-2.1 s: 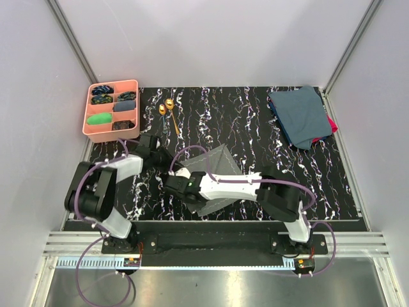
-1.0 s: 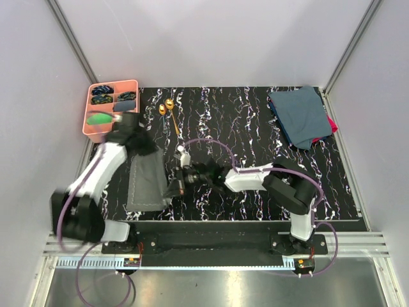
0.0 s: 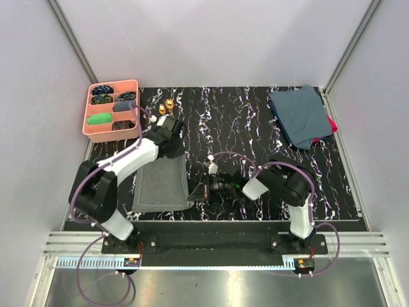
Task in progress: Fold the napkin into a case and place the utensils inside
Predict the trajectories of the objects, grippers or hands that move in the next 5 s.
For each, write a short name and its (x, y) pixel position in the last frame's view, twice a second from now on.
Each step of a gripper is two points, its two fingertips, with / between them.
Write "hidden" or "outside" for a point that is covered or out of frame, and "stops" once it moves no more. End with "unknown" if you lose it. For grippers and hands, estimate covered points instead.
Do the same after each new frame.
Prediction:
grey napkin: (161, 185) (125, 169) (125, 175) (149, 184) (164, 185) (169, 185) (169, 185) (171, 185) (178, 183) (192, 178) (192, 178)
robot's left gripper: (181, 153)/(181, 153) (123, 140)/(123, 140) (109, 133)/(109, 133) (172, 155)/(172, 155) (192, 156)/(197, 155) (190, 141)/(203, 139) (185, 189)/(199, 190) (191, 201)/(204, 203) (203, 201)/(208, 202) (214, 184)/(227, 187) (140, 148)/(158, 139)
robot's right gripper: (188, 200)/(188, 200) (143, 192)/(143, 192) (128, 190)/(128, 190) (174, 201)/(174, 201) (190, 207)/(191, 208) (201, 192)/(210, 194) (200, 165)/(207, 167) (202, 165)/(205, 166) (206, 161)/(206, 161) (218, 148)/(224, 150) (207, 148)/(219, 149)

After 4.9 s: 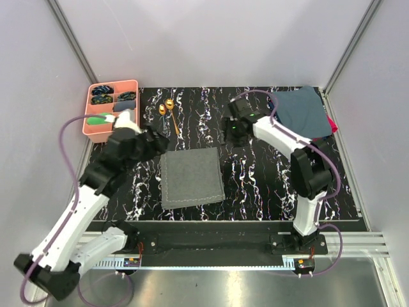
grey napkin: (192, 178) (192, 178) (191, 179) (190, 179) (191, 179) (193, 180) (195, 181) (200, 180) (203, 178) stops
robot's left gripper: (153, 147)/(170, 140) (110, 164)/(128, 148) (103, 171)/(120, 153) (102, 173)/(119, 154) (100, 172)/(116, 152) (100, 171)/(116, 152) (129, 167)/(144, 154) (157, 167)/(170, 157) (168, 169)/(176, 163) (182, 182)/(186, 180) (190, 173)/(194, 171)
robot's right gripper: (220, 145)/(232, 146) (162, 169)/(174, 168) (165, 178)/(175, 176) (162, 183)/(174, 180) (165, 185)/(172, 183) (168, 184)/(168, 184) (174, 183)/(174, 183) (184, 180)/(184, 180) (192, 177)/(192, 177) (195, 177)/(195, 177) (199, 180)/(202, 182)

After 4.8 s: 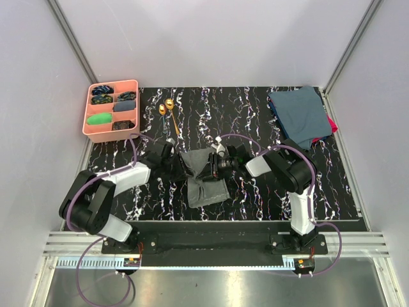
robot's left gripper: (188, 177)/(192, 175) (194, 171)/(198, 169) (197, 168)/(202, 166) (203, 158)/(209, 156) (168, 153)/(179, 151) (170, 160)/(178, 158) (179, 155)/(182, 154) (191, 154)/(191, 154) (196, 153)/(196, 153) (199, 154)/(199, 154) (202, 155)/(203, 155)
robot's right gripper: (197, 179)/(198, 180) (200, 177)/(207, 178) (206, 178)/(208, 178) (209, 178)/(209, 178) (209, 178)/(209, 178) (209, 178)/(209, 178) (209, 178)/(209, 178) (207, 170)/(211, 171) (205, 156)/(209, 157) (208, 156)/(208, 156) (211, 153)/(211, 153)

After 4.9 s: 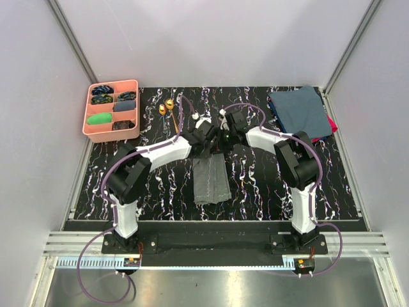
robot's left gripper: (202, 155)/(203, 155) (200, 150)/(208, 150) (202, 147)/(208, 147) (203, 149)/(207, 149) (206, 150)/(206, 150) (202, 148)/(209, 150) (214, 149)/(214, 149) (205, 148)/(205, 148) (199, 151)/(199, 151) (193, 143)/(198, 143) (190, 151)/(194, 151)
robot's right gripper: (211, 153)/(211, 153) (212, 153)/(216, 153) (213, 154)/(218, 155) (211, 153)/(216, 154) (213, 150)/(213, 150) (213, 152)/(220, 154) (219, 156)/(219, 156) (219, 160)/(219, 160) (219, 160)/(219, 160) (219, 159)/(221, 160) (202, 153)/(202, 153)

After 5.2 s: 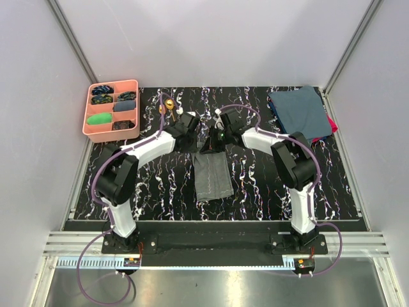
robot's left gripper: (191, 151)/(194, 151) (194, 153)/(196, 153) (192, 145)/(197, 145) (199, 147)/(202, 147) (203, 151)/(206, 151) (201, 154)/(204, 154) (201, 155)/(204, 155) (204, 157)/(206, 156) (200, 162)/(200, 162) (192, 156)/(197, 156) (193, 135)/(198, 136)
robot's right gripper: (201, 153)/(201, 153) (202, 150)/(202, 150) (206, 148)/(209, 149) (207, 165)/(208, 165) (198, 181)/(199, 181) (203, 189)/(204, 189) (196, 192)/(197, 192) (216, 169)/(219, 170) (219, 172)/(219, 172) (216, 165)/(218, 166) (204, 151)/(211, 152)

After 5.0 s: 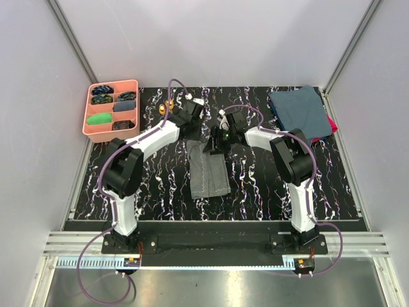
robot's left gripper: (192, 136)/(197, 137) (194, 134)/(200, 137) (194, 139)/(197, 140) (197, 142)/(198, 142) (199, 143)/(199, 143) (198, 146)/(198, 146) (199, 144)/(199, 144) (200, 143)/(201, 143) (193, 140)/(204, 135) (179, 142)/(185, 140) (182, 144)/(185, 143)
robot's right gripper: (204, 152)/(210, 153) (203, 151)/(208, 152) (203, 151)/(207, 152) (202, 150)/(206, 151) (202, 151)/(202, 151) (201, 148)/(201, 148) (201, 148)/(201, 148) (202, 149)/(202, 149) (202, 149)/(202, 149) (202, 147)/(206, 148) (204, 143)/(204, 143)

